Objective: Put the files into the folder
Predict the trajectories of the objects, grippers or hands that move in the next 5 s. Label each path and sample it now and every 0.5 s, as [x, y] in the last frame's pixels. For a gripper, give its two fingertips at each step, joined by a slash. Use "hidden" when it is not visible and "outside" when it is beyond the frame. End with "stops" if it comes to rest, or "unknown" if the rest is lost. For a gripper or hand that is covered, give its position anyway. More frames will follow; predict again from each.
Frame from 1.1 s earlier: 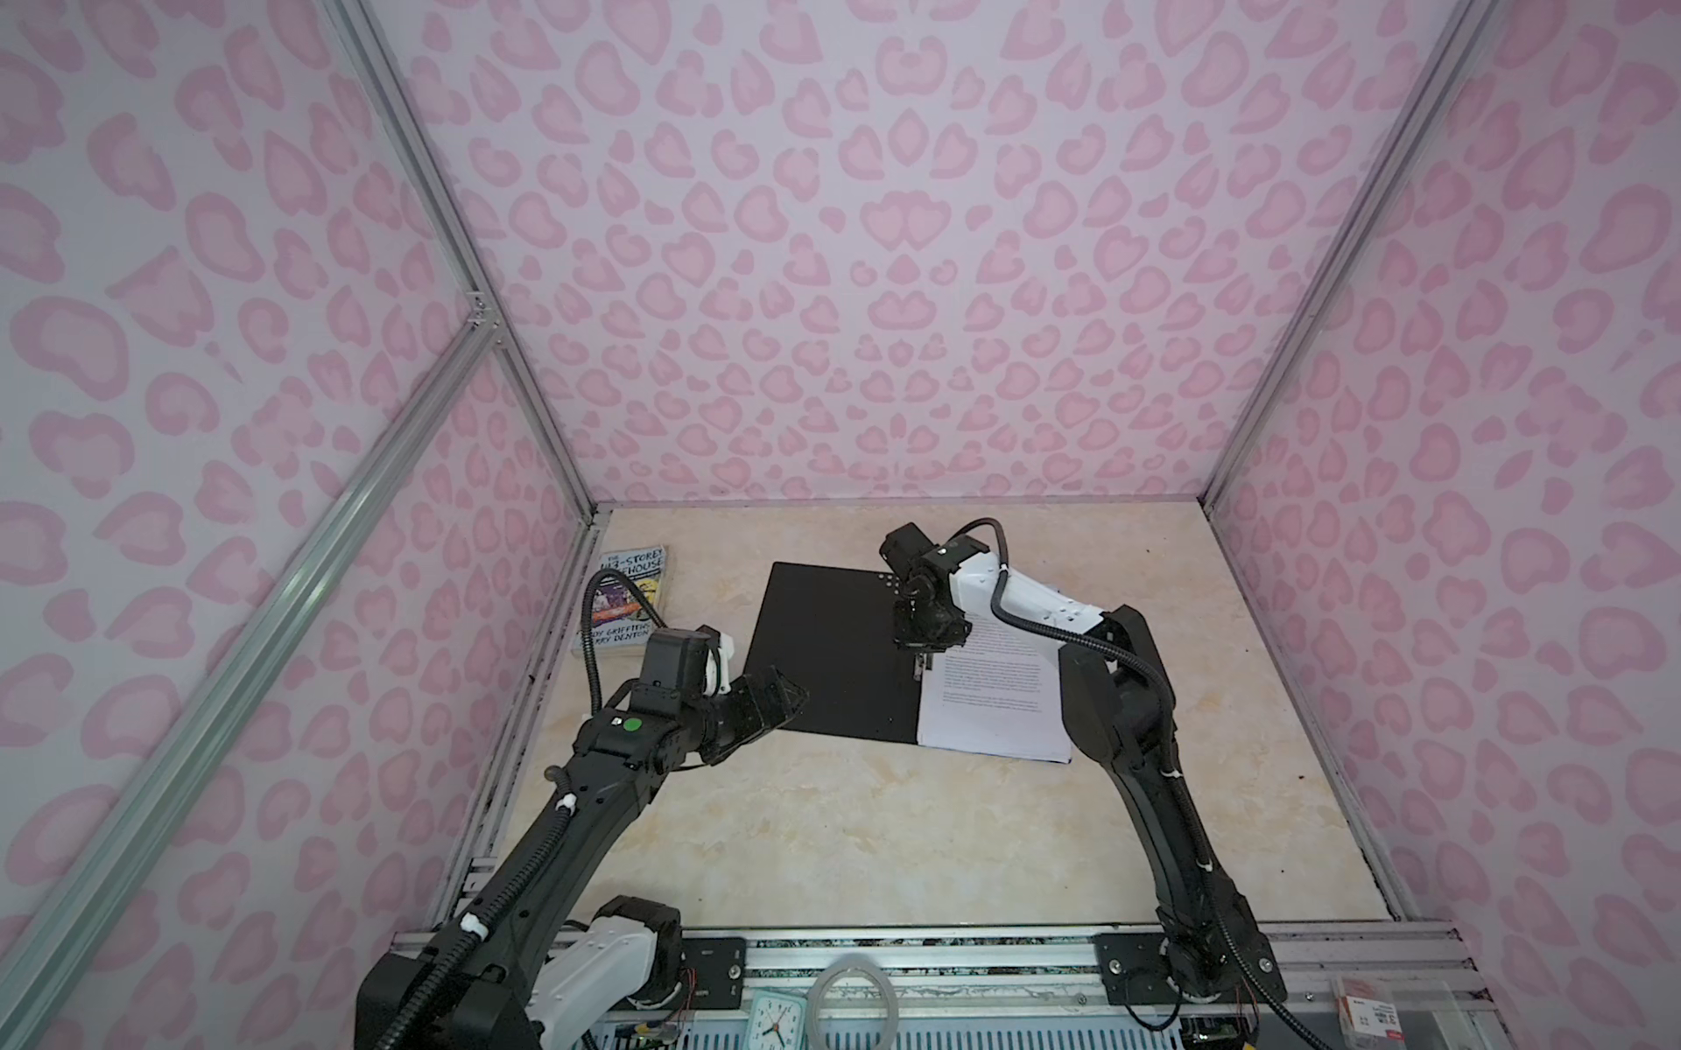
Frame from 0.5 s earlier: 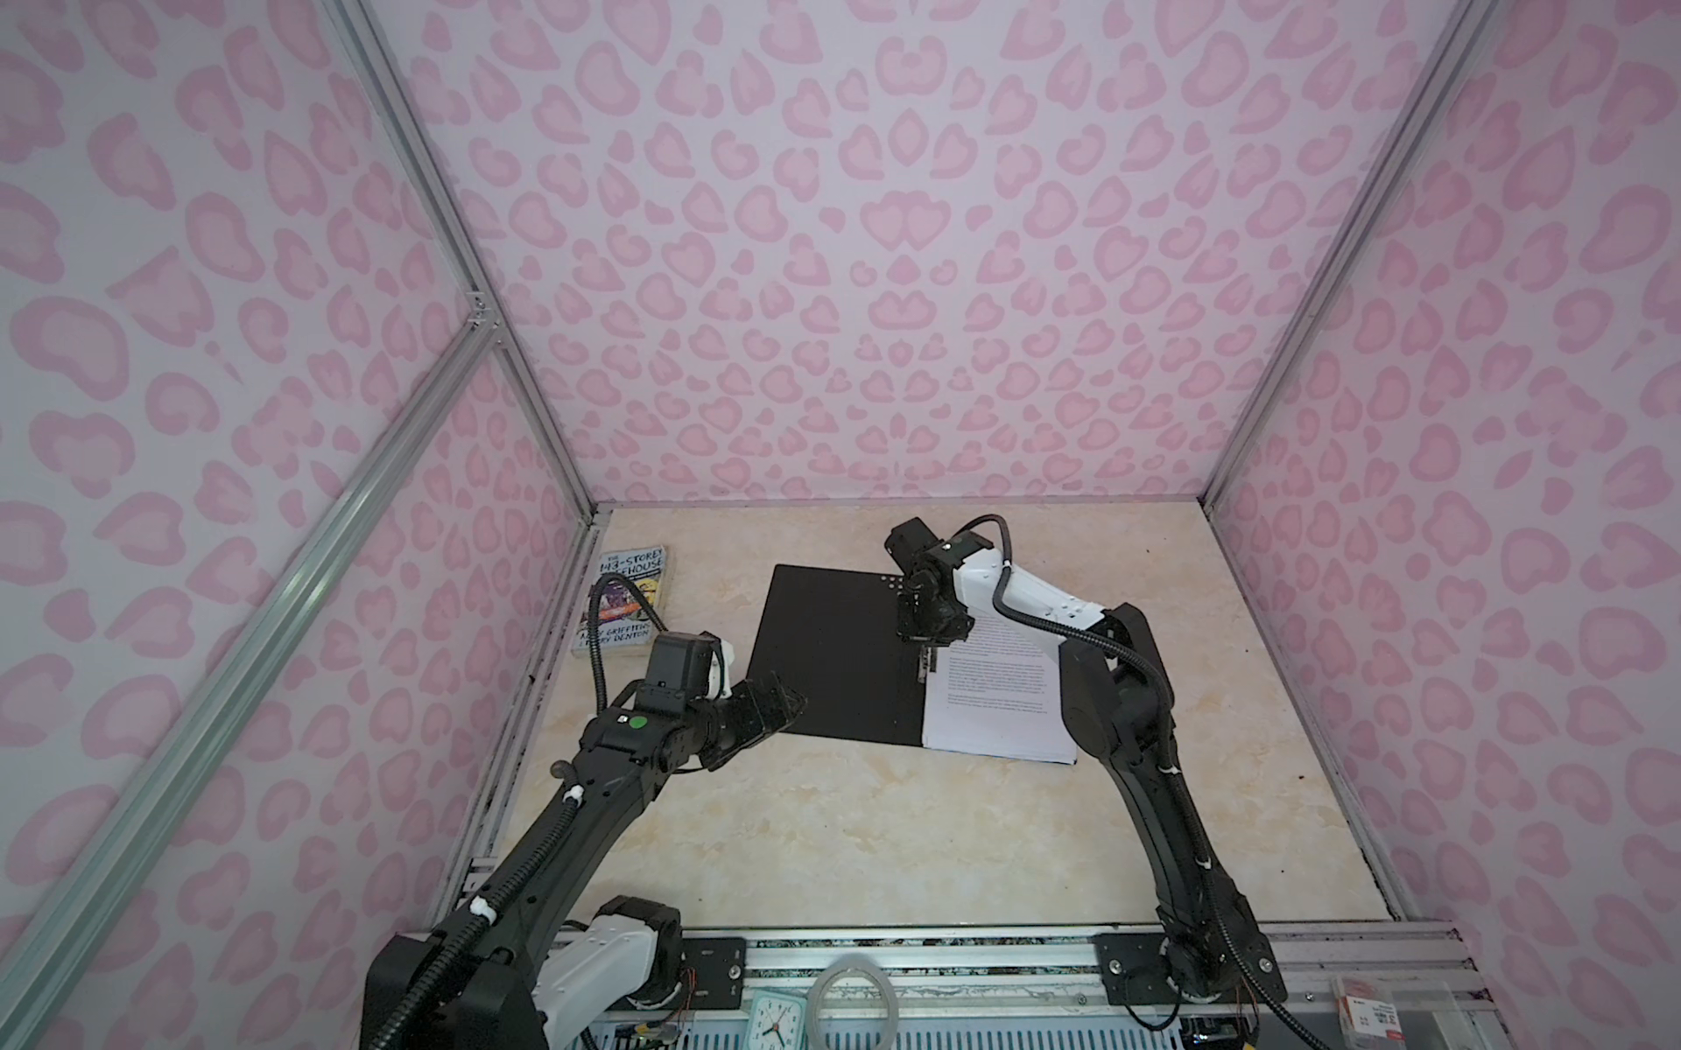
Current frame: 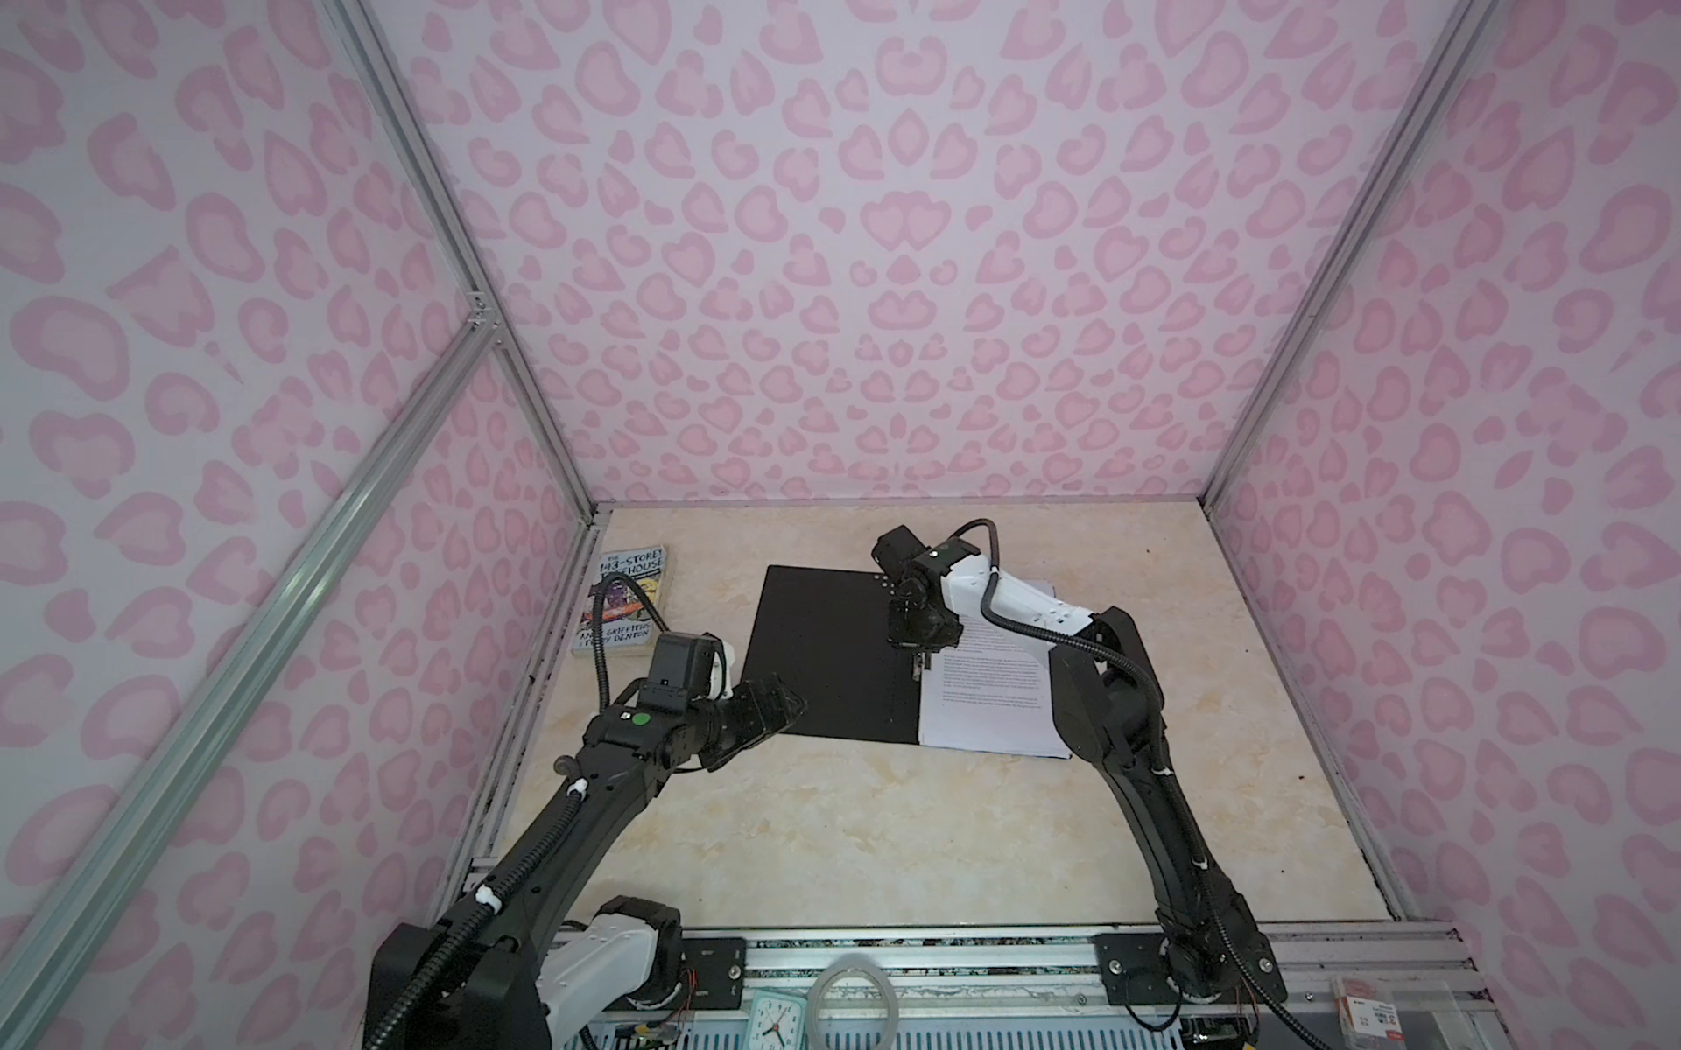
black and white folder: [909, 661] [909, 661] [915, 661] [922, 660] [926, 660] [919, 663] [911, 667] [916, 673] [933, 673] [944, 678] [946, 680]
printed paper sheets: [993, 667] [993, 667] [1000, 669] [1008, 670] [1011, 673] [997, 681] [982, 688] [956, 681] [951, 680] hidden hidden
robot's left gripper: [752, 735]/[803, 704] [750, 738]/[802, 706] [720, 741]/[772, 704] [710, 745]/[758, 704] [732, 728]/[772, 686] [762, 699]/[790, 658] [784, 671]/[813, 642] [828, 680]/[867, 663] [901, 658]/[947, 648] [970, 660]/[1018, 651] [685, 662]/[746, 635]
robot's right gripper: [911, 648]/[919, 648] [913, 649]/[918, 650] [919, 646]/[920, 647] [934, 632]/[935, 632] [936, 635]/[937, 635] [933, 640]/[935, 641] [900, 667]/[902, 668] [851, 630]/[881, 644] [955, 564]/[1001, 597] [1060, 567]/[1106, 605] [1097, 551]/[1148, 589]

